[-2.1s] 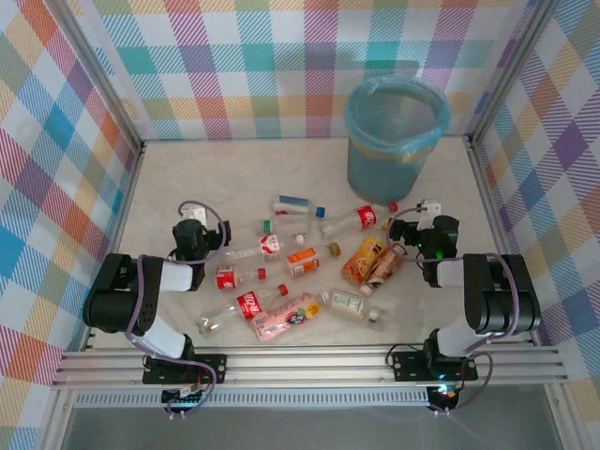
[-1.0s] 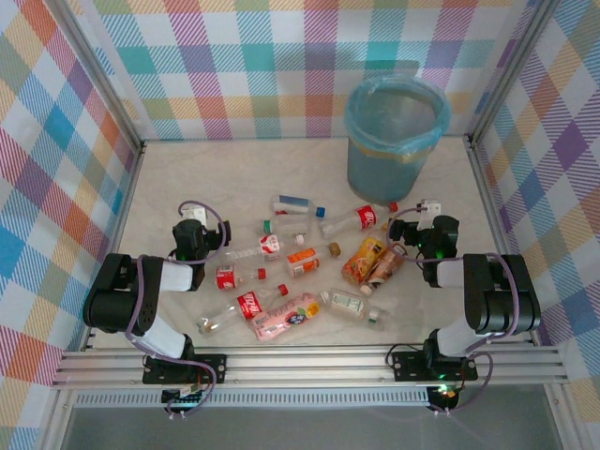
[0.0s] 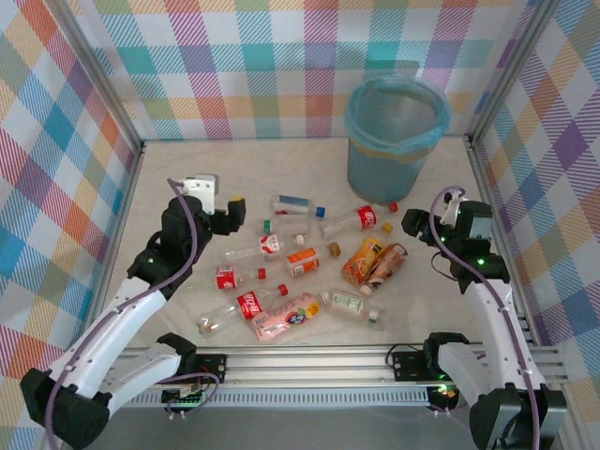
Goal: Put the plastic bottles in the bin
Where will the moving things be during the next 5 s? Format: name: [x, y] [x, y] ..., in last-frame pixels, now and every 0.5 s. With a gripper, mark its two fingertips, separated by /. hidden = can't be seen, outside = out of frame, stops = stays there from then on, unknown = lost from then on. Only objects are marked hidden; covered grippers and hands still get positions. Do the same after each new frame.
pink label bottle: [288, 315] [288, 315] [288, 315] [288, 317] [289, 320] [288, 319] [288, 309] [301, 274] [317, 233] [333, 196] [349, 161]
robot's left gripper: [204, 194]/[237, 198] [279, 269]/[300, 297] [273, 297]/[295, 322] [271, 310]/[291, 333] [269, 314]/[287, 335] [270, 315]/[284, 333] [270, 305]/[285, 322] [272, 272]/[291, 287] [296, 226]/[317, 239] [312, 223]/[331, 237] [309, 210]/[339, 230]
robot's right gripper: [408, 215]/[432, 224] [380, 231]/[401, 237] [367, 242]/[388, 246] [362, 244]/[383, 248] [361, 243]/[383, 247] [362, 243]/[382, 247] [360, 229]/[380, 233] [350, 212]/[367, 214] [340, 177]/[354, 179] [340, 170]/[350, 171] [345, 158]/[353, 158]

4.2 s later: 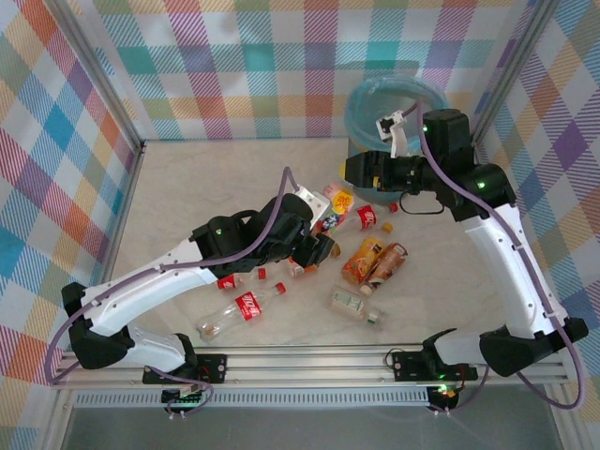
pink label bottle: [323, 217] [339, 182] [355, 147] [371, 112] [375, 110] [378, 116] [380, 126] [378, 135] hidden hidden hidden
robot's left gripper: [307, 225]/[327, 238] [312, 221]/[332, 235] [308, 198]/[342, 222] [319, 141]/[353, 160] [342, 110]/[368, 117] [332, 117]/[356, 121] [330, 132]/[353, 135] [329, 133]/[352, 136] [317, 131]/[340, 137] [276, 177]/[300, 195] [227, 244]/[246, 272]
robot's right gripper: [340, 170]/[353, 172] [341, 169]/[349, 170] [355, 128]/[364, 127] [380, 69]/[393, 67] [380, 56]/[392, 53] [368, 84]/[379, 83] [382, 101]/[393, 101] [374, 103]/[391, 104] [372, 97]/[390, 98] [347, 117]/[365, 116] [319, 192]/[334, 189]

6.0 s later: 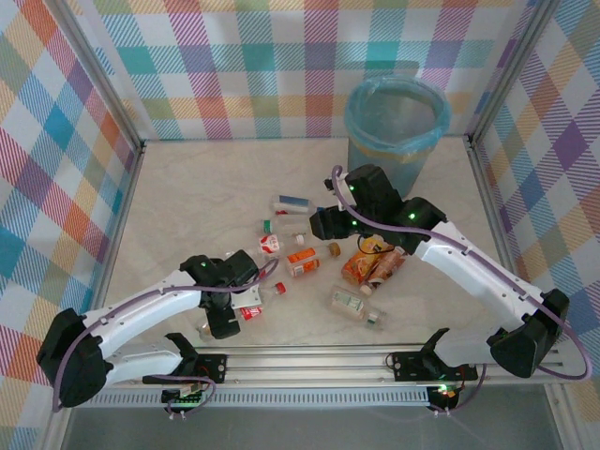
clear cola bottle with red cap: [239, 309] [239, 309] [240, 309] [241, 299] [250, 268] [263, 241] [267, 239] [270, 238] hidden hidden hidden
robot's left gripper: [219, 295]/[227, 327] [223, 297]/[230, 328] [229, 303]/[233, 324] [229, 303]/[233, 318] [243, 258]/[250, 273] [260, 243]/[269, 258] [261, 245]/[270, 259] [264, 242]/[274, 259] [263, 187]/[291, 220] [313, 130]/[345, 154] [309, 124]/[339, 134]
robot's right gripper: [313, 223]/[328, 218] [314, 225]/[330, 218] [319, 225]/[335, 218] [320, 224]/[336, 217] [318, 203]/[333, 194] [300, 199]/[313, 189] [287, 210]/[297, 201] [291, 206]/[295, 202] [329, 145]/[339, 140] [377, 73]/[390, 70] [367, 100]/[376, 99]

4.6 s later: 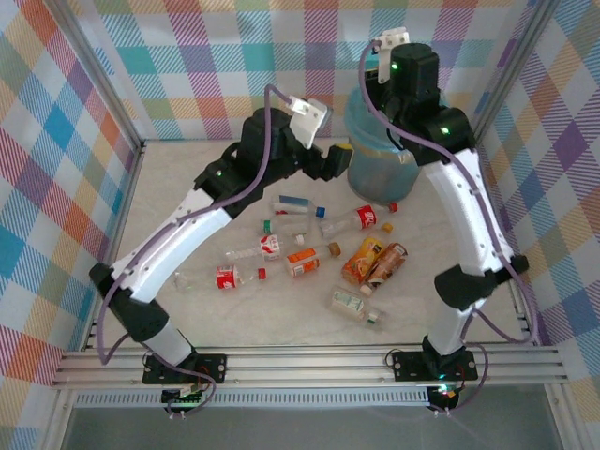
robot's left gripper: [314, 126]/[346, 146] [310, 126]/[340, 136] [310, 131]/[340, 142] [310, 133]/[340, 144] [310, 134]/[339, 144] [292, 142]/[320, 159] [242, 204]/[264, 234] [208, 243]/[226, 275] [197, 256]/[215, 286] [204, 266]/[220, 293] [212, 276]/[221, 292]
robot's right gripper: [376, 72]/[388, 70] [367, 103]/[376, 103] [365, 122]/[381, 124] [361, 120]/[387, 124] [367, 105]/[396, 111] [385, 96]/[415, 103] [341, 159]/[370, 156] [293, 225]/[315, 211] [293, 225]/[316, 207] [294, 226]/[316, 207] [298, 231]/[320, 212]

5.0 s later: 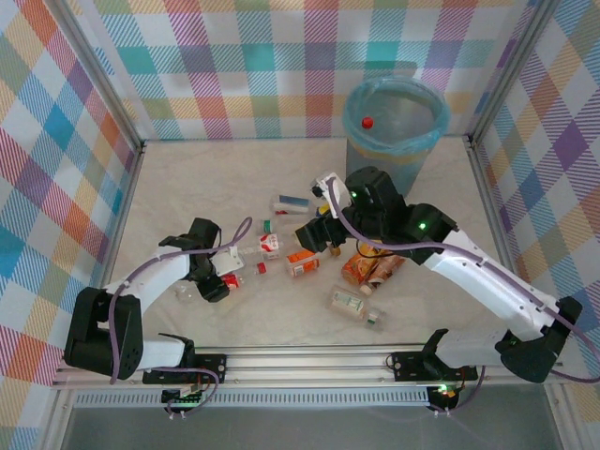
clear cola bottle with red cap: [219, 281] [215, 254] [214, 213] [243, 186] [258, 180] [301, 150] [344, 121] [370, 103] hidden hidden hidden
robot's left gripper: [212, 276]/[221, 292] [210, 267]/[220, 285] [214, 203]/[230, 221] [243, 183]/[255, 199] [251, 185]/[262, 202] [252, 184]/[265, 204] [261, 148]/[283, 181] [324, 115]/[347, 138] [324, 123]/[349, 140] [323, 136]/[347, 151] [320, 142]/[344, 157]
robot's right gripper: [298, 231]/[319, 212] [302, 229]/[323, 210] [291, 185]/[312, 165] [272, 157]/[291, 138] [261, 158]/[275, 146] [266, 156]/[272, 150] [328, 103]/[337, 99] [394, 64]/[407, 63] [379, 94]/[390, 92] [382, 91]/[392, 91] [373, 91]/[382, 91]

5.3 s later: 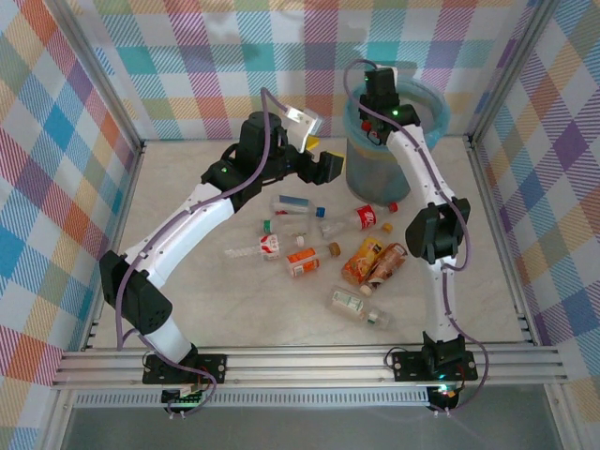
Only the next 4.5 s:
robot's left gripper: [320, 143]/[344, 159] [320, 143]/[344, 159] [318, 143]/[342, 159] [306, 143]/[332, 159] [290, 144]/[317, 160] [269, 175]/[294, 197] [240, 210]/[260, 234] [236, 228]/[252, 251] [239, 240]/[251, 261] [241, 247]/[248, 263]
robot's right gripper: [375, 103]/[384, 103] [378, 109]/[393, 112] [369, 111]/[395, 119] [378, 100]/[407, 112] [376, 94]/[408, 106] [363, 109]/[394, 116] [311, 198]/[336, 191] [301, 229]/[323, 220] stops

